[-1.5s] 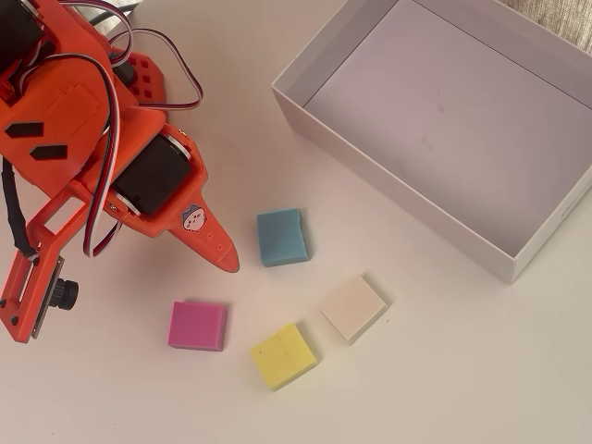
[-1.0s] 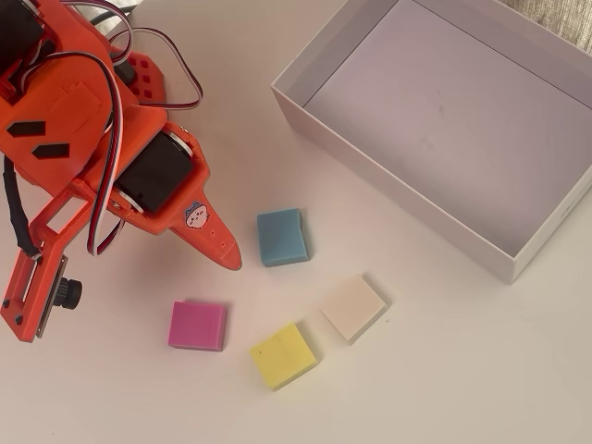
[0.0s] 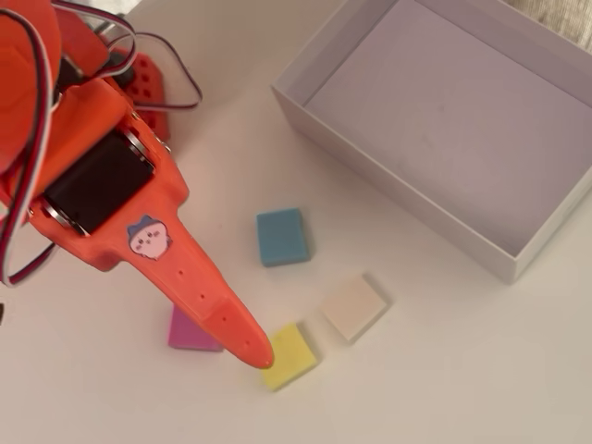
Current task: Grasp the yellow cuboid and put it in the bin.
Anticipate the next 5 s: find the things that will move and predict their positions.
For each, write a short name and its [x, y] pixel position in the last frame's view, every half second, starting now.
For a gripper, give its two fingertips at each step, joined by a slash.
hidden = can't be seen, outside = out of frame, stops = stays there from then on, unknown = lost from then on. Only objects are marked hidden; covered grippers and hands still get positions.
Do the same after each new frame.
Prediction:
yellow cuboid: [283, 356] [283, 356] [283, 356] [283, 356] [283, 355] [282, 354] [286, 354] [304, 355] [323, 356] [335, 284] [344, 165]
gripper: [219, 292]/[275, 381] [246, 293]/[311, 406] [223, 306]/[280, 417] [238, 322]/[293, 431] [254, 320]/[313, 419] [246, 327]/[289, 406] [251, 327]/[275, 369] [252, 321]/[266, 346] [257, 367]/[271, 391] [393, 160]/[424, 157] [404, 54]/[433, 40]

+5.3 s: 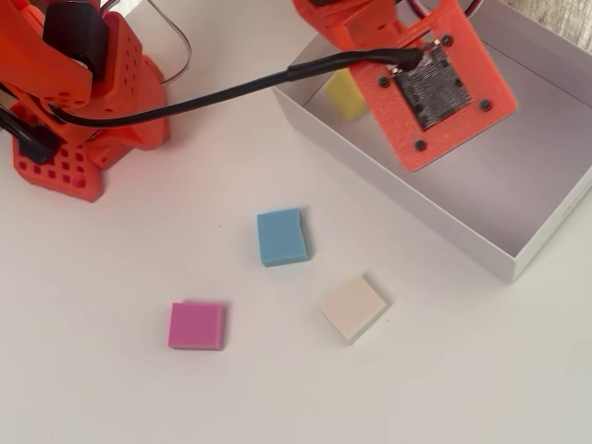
yellow cuboid: [349, 93] [339, 98] [329, 102] stops
gripper: [431, 47]/outside [411, 250]/[514, 226] [246, 288]/[300, 319] [233, 262]/[273, 284] [233, 257]/[233, 257] stops

